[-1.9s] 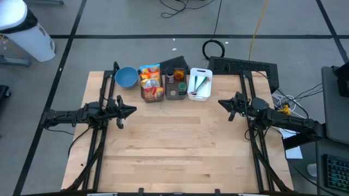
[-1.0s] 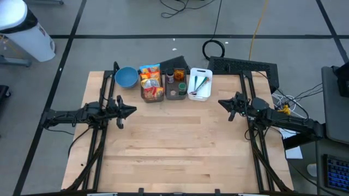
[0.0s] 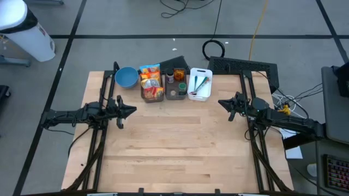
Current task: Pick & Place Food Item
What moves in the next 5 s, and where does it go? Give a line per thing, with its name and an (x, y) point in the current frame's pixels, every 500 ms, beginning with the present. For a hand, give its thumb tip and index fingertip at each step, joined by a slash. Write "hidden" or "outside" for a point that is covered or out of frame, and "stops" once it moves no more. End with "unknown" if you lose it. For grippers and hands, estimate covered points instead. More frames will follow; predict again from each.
human hand: outside outside outside outside outside outside outside outside (334, 186)/(337, 177) (334, 188)/(336, 181) (334, 191)/(335, 185)

